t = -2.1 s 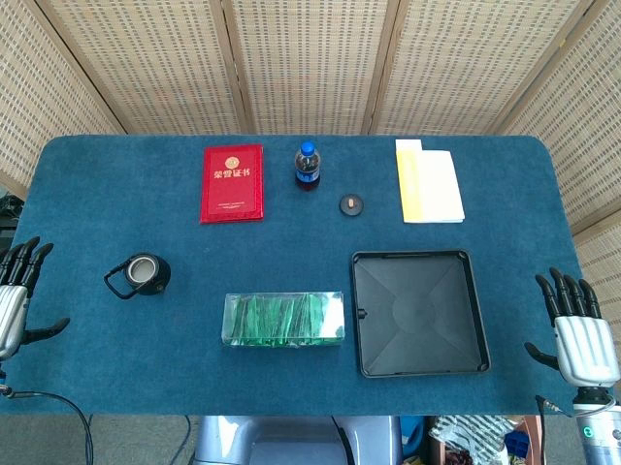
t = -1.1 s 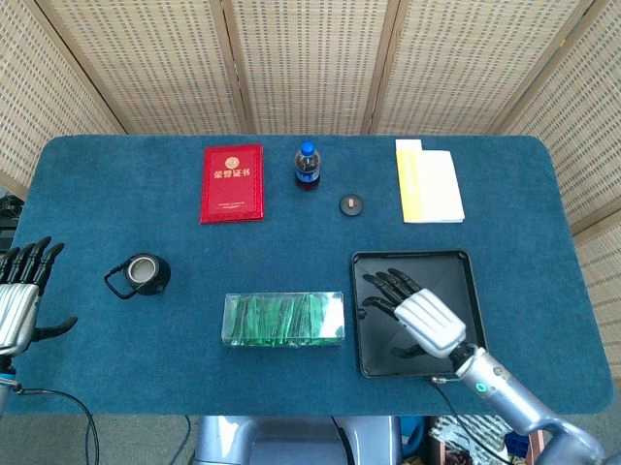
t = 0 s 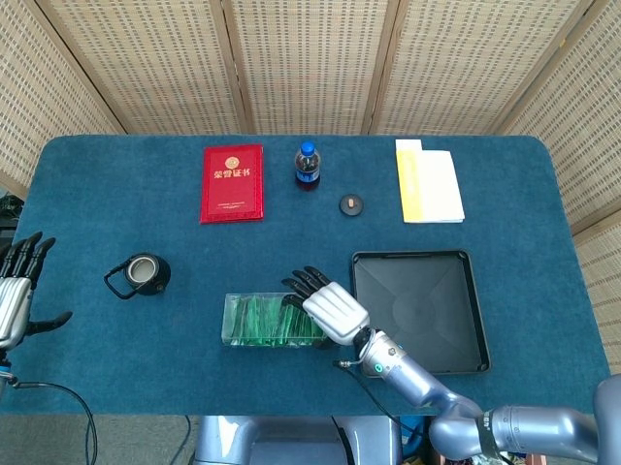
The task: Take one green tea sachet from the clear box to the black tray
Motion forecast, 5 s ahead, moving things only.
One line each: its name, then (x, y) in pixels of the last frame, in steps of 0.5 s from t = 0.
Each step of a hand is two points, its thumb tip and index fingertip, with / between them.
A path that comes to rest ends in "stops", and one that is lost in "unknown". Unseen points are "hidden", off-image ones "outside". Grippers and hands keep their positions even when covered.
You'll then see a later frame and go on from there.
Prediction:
clear plastic box with hinged lid: (283, 319) (278, 315) (272, 310) (270, 304) (269, 294) (269, 291) (276, 295) stops
green tea sachet: (294, 319) (289, 316) (286, 312) (285, 310) (285, 307) (285, 304) (288, 316) stops
left robot hand: (72, 313)/(54, 238) (69, 313)/(51, 237) (66, 311)/(46, 235) (64, 308)/(43, 233) (65, 306)/(45, 231) (67, 305)/(47, 230) (68, 305)/(49, 230) (73, 307)/(56, 230) (82, 308)/(67, 233) stops
right robot hand: (315, 345)/(283, 302) (309, 332)/(287, 300) (302, 306)/(284, 276) (294, 278)/(280, 249) (287, 260)/(275, 233) (285, 264)/(270, 240) (292, 270)/(278, 247) (295, 278)/(262, 230) (307, 321)/(277, 291) (296, 331)/(270, 309) (293, 327)/(268, 307)

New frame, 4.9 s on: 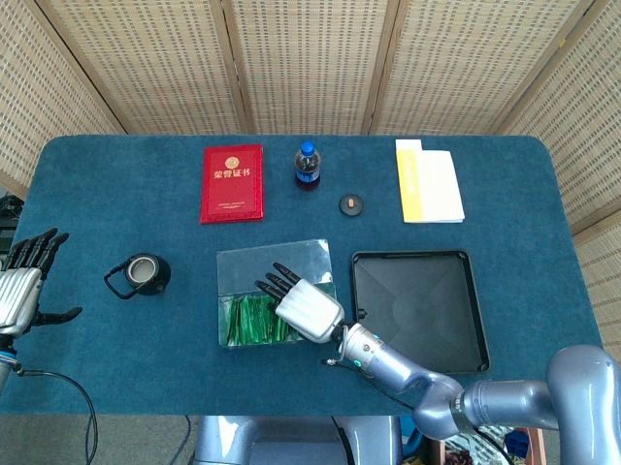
right robot hand: (294, 327)/(269, 307) (287, 327)/(263, 309) (279, 328)/(256, 311) (280, 328)/(257, 311) (284, 326)/(262, 309) (288, 325)/(265, 307) (291, 322)/(268, 304) (293, 319)/(271, 301) (299, 316)/(278, 298) stops

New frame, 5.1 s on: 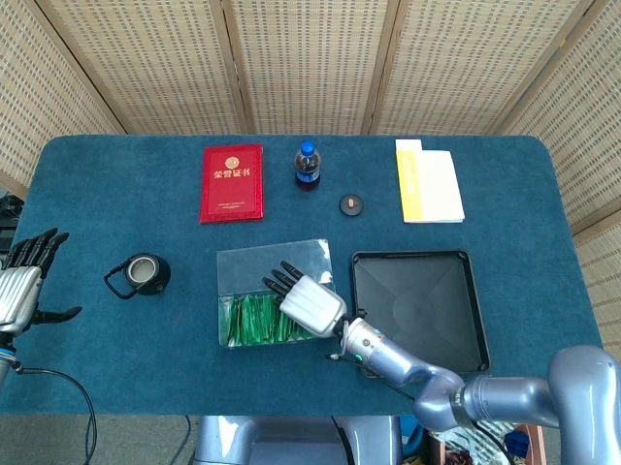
right robot hand: (296, 319)/(277, 303) (295, 319)/(277, 305) (290, 318)/(272, 304) (280, 319)/(263, 307) (275, 319)/(261, 308) (278, 317)/(268, 308) (279, 317)/(271, 309) (279, 317)/(271, 310) (280, 316)/(272, 308) (286, 310)/(277, 302) (292, 305)/(282, 296)

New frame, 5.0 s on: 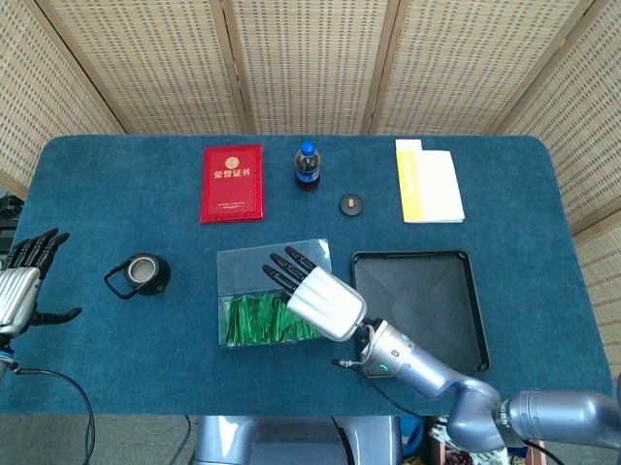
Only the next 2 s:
green tea sachet: hidden (346, 291) (395, 282) (402, 297) (394, 312)
right robot hand: (292, 305)/(282, 296) (346, 286)/(335, 274) (408, 278)/(396, 261) (431, 288)/(415, 253) (446, 300)/(424, 239)

